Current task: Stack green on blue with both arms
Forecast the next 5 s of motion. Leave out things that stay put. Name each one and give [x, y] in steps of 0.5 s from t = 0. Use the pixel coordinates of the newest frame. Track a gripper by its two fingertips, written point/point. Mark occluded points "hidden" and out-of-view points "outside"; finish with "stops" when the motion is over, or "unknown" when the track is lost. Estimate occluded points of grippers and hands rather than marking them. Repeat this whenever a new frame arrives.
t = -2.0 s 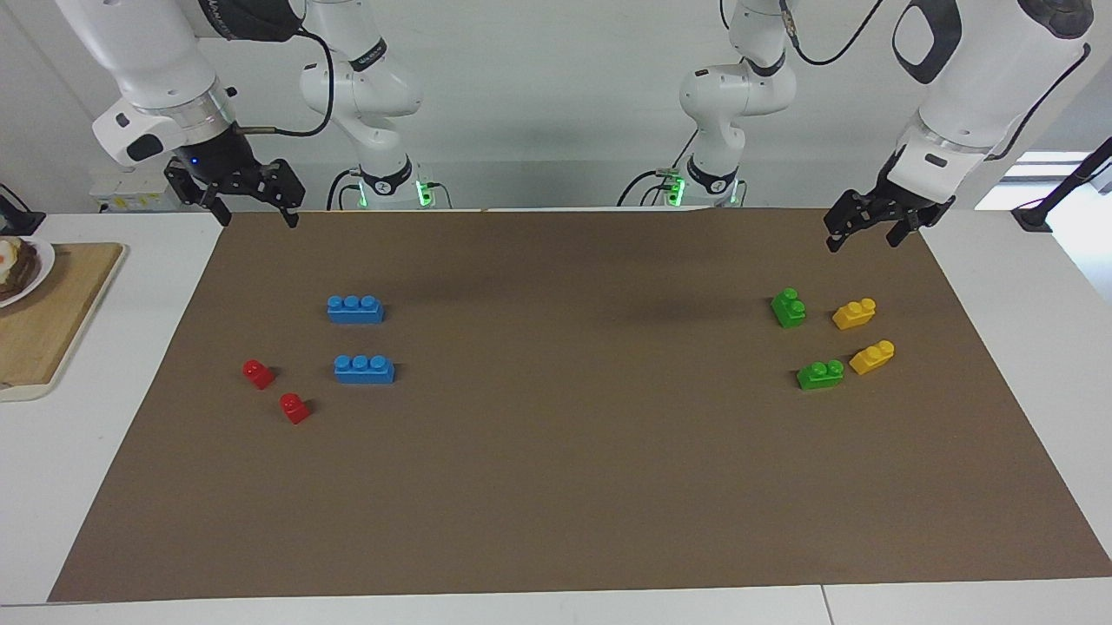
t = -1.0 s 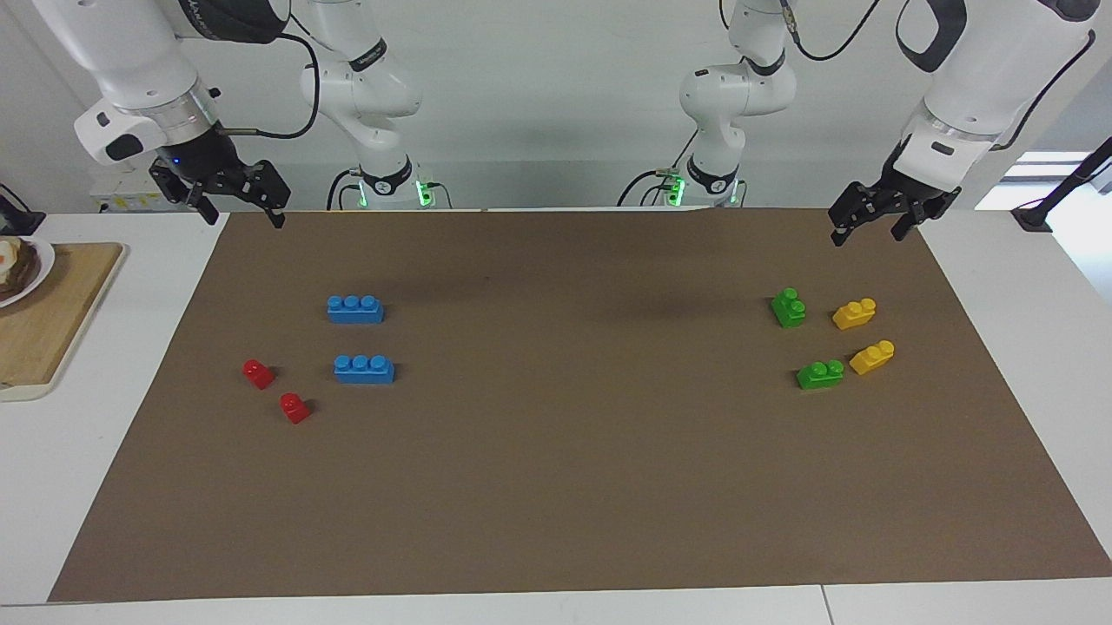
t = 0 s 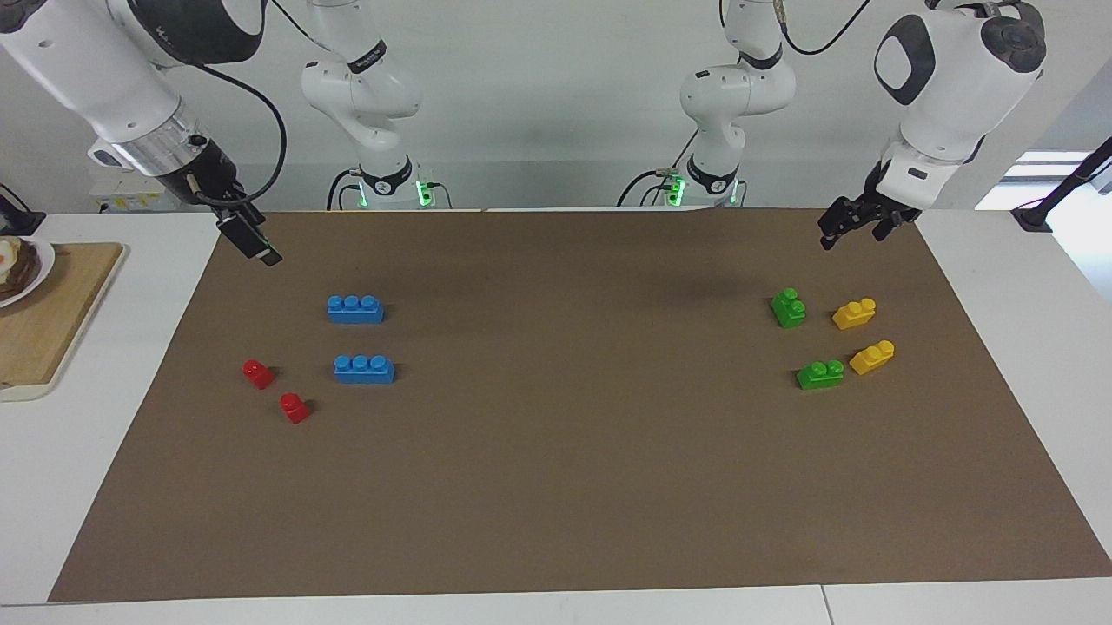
long blue brick: [365, 370] [365, 370] [365, 370] [365, 370] [365, 370] [365, 370] [365, 370] [365, 370] [364, 371] [368, 374] [416, 366]
green brick: [789, 307] [789, 307] [789, 307] [789, 307] [789, 307] [789, 307] [789, 307] [800, 306] [794, 305] [772, 303] [766, 305]
robot's left gripper: [829, 245]/[877, 236] [803, 266]/[846, 257] [787, 283]/[828, 275] [782, 298]/[817, 291] [775, 308]/[812, 301] [775, 310]/[808, 305] [776, 311]/[800, 307] [796, 312]/[811, 309] [782, 307]/[797, 301] [768, 309]/[779, 300] [768, 313]/[776, 302]
robot's right gripper: [260, 224]/[275, 261] [279, 256]/[286, 297] [286, 284]/[277, 330] [306, 306]/[296, 353] [318, 323]/[314, 367] [333, 331]/[327, 373] [338, 344]/[332, 386] [353, 354]/[347, 395] [353, 361]/[348, 392] [353, 370]/[350, 385] [393, 368]/[390, 386]

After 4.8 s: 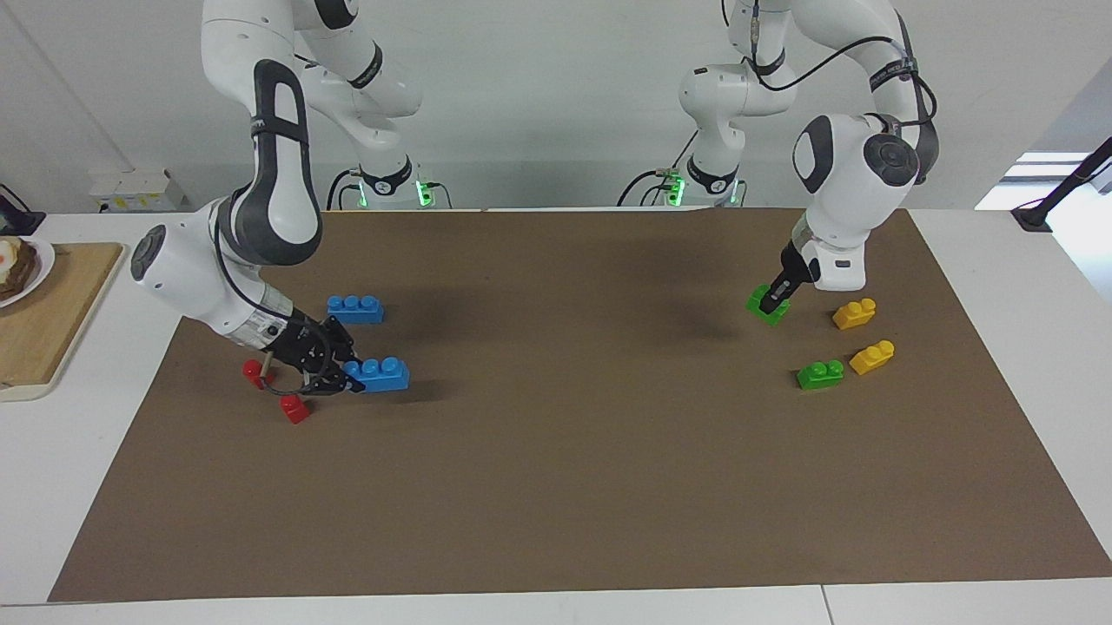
long blue brick: [377, 375] [499, 346] [558, 330] [573, 331] [579, 344] stops
green brick: [768, 302] [763, 311] [754, 315] [746, 317] [712, 315] [662, 315] [624, 332] [606, 345] [598, 345] [593, 343] [591, 339]
robot's left gripper: [767, 311]/[776, 300] [765, 320]/[771, 307] [756, 322]/[757, 308] [750, 325]/[748, 310] [720, 324]/[717, 309] [659, 320]/[657, 306] [629, 343]/[630, 328] [606, 358]/[605, 342] [602, 354]/[600, 338] [595, 354]/[593, 339] [592, 348]/[591, 333]
robot's right gripper: [365, 372]/[362, 389] [488, 348]/[487, 365] [549, 324]/[551, 339] [563, 328]/[564, 343] [567, 340]/[567, 355] stops

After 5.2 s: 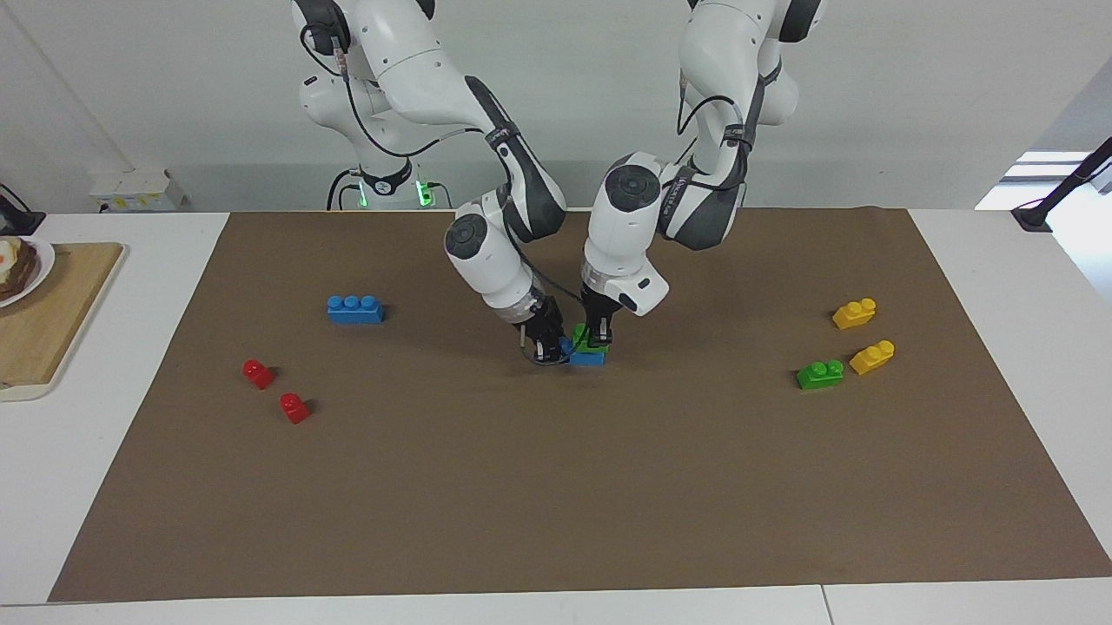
robot's left gripper: [593, 347]/[592, 332] [592, 349]/[590, 334] [601, 357]/[598, 320] [646, 336]/[643, 293] [741, 289]/[749, 250] [795, 277]/[821, 246] [812, 262]/[858, 248] [815, 261]/[861, 246] [819, 257]/[868, 247] stops
robot's right gripper: [566, 348]/[565, 362] [566, 347]/[565, 362] [566, 347]/[565, 362] [557, 344]/[555, 370] [546, 345]/[542, 379] [472, 337]/[472, 381] [373, 303]/[400, 331] [299, 251]/[352, 259] [277, 225]/[335, 224] [262, 223]/[322, 224] [255, 222]/[315, 224]

